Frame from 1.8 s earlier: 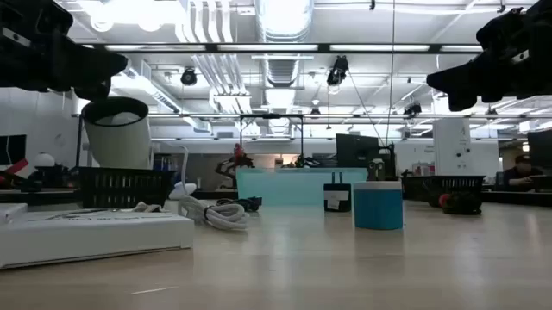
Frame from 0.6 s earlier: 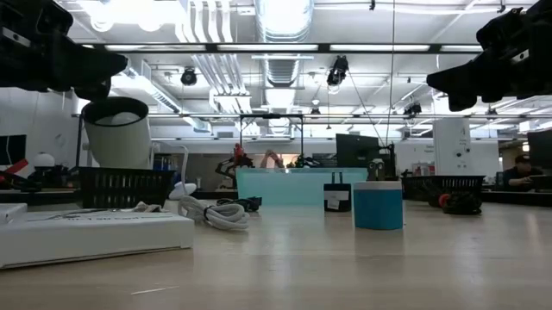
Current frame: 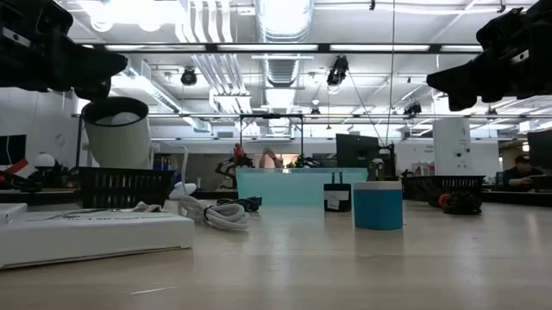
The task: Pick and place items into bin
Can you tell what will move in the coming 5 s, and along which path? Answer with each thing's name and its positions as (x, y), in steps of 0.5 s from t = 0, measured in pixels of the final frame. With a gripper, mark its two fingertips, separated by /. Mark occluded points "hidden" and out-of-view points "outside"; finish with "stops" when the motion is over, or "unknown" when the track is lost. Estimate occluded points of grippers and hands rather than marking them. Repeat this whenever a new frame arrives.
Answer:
robot's right gripper: (425, 81)/(425, 81) (425, 81)/(425, 81) (425, 81)/(425, 81) (425, 81)/(425, 81) (425, 81)/(425, 81) (425, 81)/(425, 81) (425, 81)/(425, 81) (425, 81)/(425, 81) (425, 81)/(425, 81) (425, 81)/(425, 81) (425, 63)/(425, 63)

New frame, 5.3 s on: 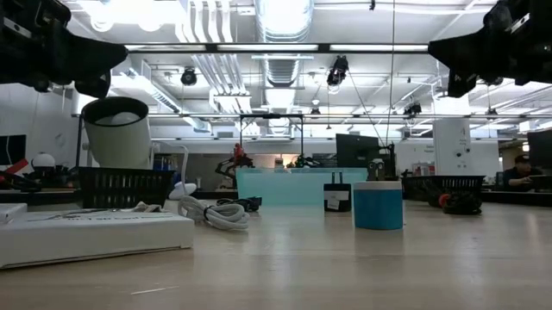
black cable bundle with red strap: (452, 199) (452, 199) (452, 199) (452, 199) (452, 199) (452, 199) (452, 199) (452, 199) (452, 200) (446, 192) (404, 157)
robot's left gripper: (123, 57)/(122, 57) (135, 58)/(129, 51) (141, 35)/(132, 20) (141, 28)/(132, 12) (141, 28)/(131, 11) (140, 27)/(131, 11) (140, 27)/(131, 11) (141, 30)/(132, 15) (143, 33)/(134, 18) (144, 39)/(138, 25) (144, 39)/(138, 25)
robot's right gripper: (426, 48)/(426, 48) (414, 54)/(413, 55) (380, 46)/(377, 48) (376, 62)/(371, 64) (428, 108)/(415, 109) (476, 164)/(457, 167) (465, 185)/(445, 186) (475, 196)/(453, 196) (469, 209)/(447, 208) (454, 209)/(453, 209) (364, 138)/(364, 138)

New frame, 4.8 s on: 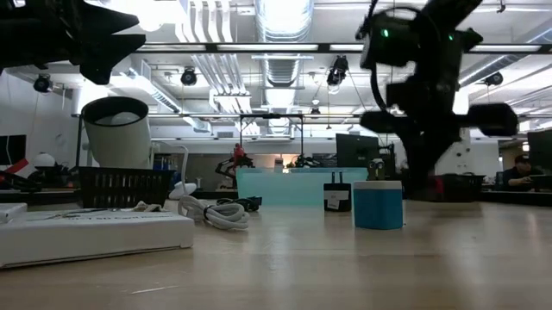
black cable bundle with red strap: (440, 184) (350, 116) (308, 98) (301, 124) (299, 146) (300, 149) (305, 148) (302, 153) (298, 171) (294, 188) (293, 192)
robot's right gripper: (416, 181)/(415, 181) (302, 75)/(302, 75) (293, 69)/(293, 69) (278, 104)/(278, 104) (278, 140)/(278, 139) (279, 137)/(279, 137) (290, 141)/(290, 141) (283, 140)/(283, 140) (289, 144)/(287, 143) (276, 125)/(278, 130) (257, 120)/(259, 126)

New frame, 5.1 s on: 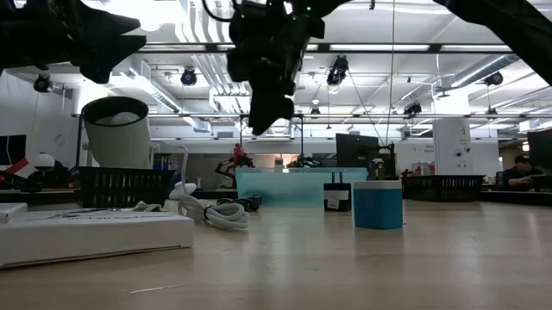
small black coiled cable: (239, 205) (239, 205) (239, 205) (239, 205) (238, 205) (238, 205) (239, 206) (250, 197) (268, 181) (286, 166) (291, 161)
robot's right gripper: (254, 128)/(257, 134) (246, 165)/(254, 172) (239, 184)/(249, 188) (236, 191)/(246, 192) (243, 201)/(253, 202) (248, 208)/(255, 208) (241, 205)/(245, 205) (260, 201)/(261, 201) (277, 120)/(278, 120) (303, 151)/(303, 151) (297, 158)/(297, 157)

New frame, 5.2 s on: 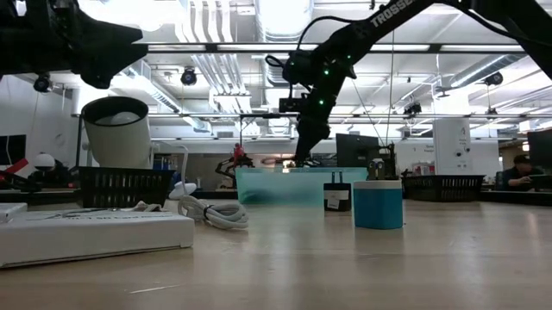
small black coiled cable: (289, 162) (287, 189) stops
black cable bundle: hidden hidden hidden hidden hidden hidden hidden (496, 138) (348, 96) (304, 114) (301, 139)
robot's left gripper: (146, 51)/(141, 40) (146, 51)/(141, 40) (146, 51)/(141, 40) (146, 51)/(141, 41) (147, 53)/(141, 43) (149, 59)/(144, 50) (149, 59)/(144, 51) (150, 63)/(145, 54) (151, 58)/(146, 50) stops
robot's right gripper: (297, 158)/(297, 157) (291, 134)/(293, 133) (357, 94)/(347, 100) (499, 97)/(463, 106) outside outside outside (485, 136)/(474, 136) (333, 91)/(330, 91) (291, 109)/(291, 109) (302, 136)/(303, 136)

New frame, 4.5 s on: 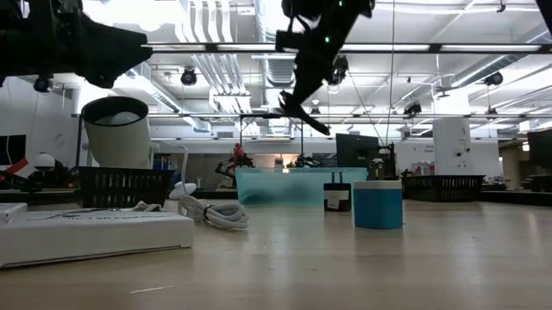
black cable bundle: (304, 114) (301, 139) (299, 164) (298, 184) stops
robot's left gripper: (151, 55)/(146, 47) (151, 55)/(146, 47) (152, 56)/(146, 49) (153, 56)/(148, 49) (161, 27)/(157, 19) (217, 38)/(210, 32) (258, 87)/(248, 83) (246, 174)/(231, 178) (234, 185)/(220, 186) (224, 211)/(203, 222) (218, 223)/(209, 227)
robot's right gripper: (291, 109)/(291, 109) (302, 136)/(303, 136) (310, 144)/(313, 144) (307, 95)/(308, 97) (359, 45)/(358, 46) (361, 69)/(361, 70) (360, 74)/(360, 74) (360, 77)/(360, 77) (361, 82)/(361, 82) stops

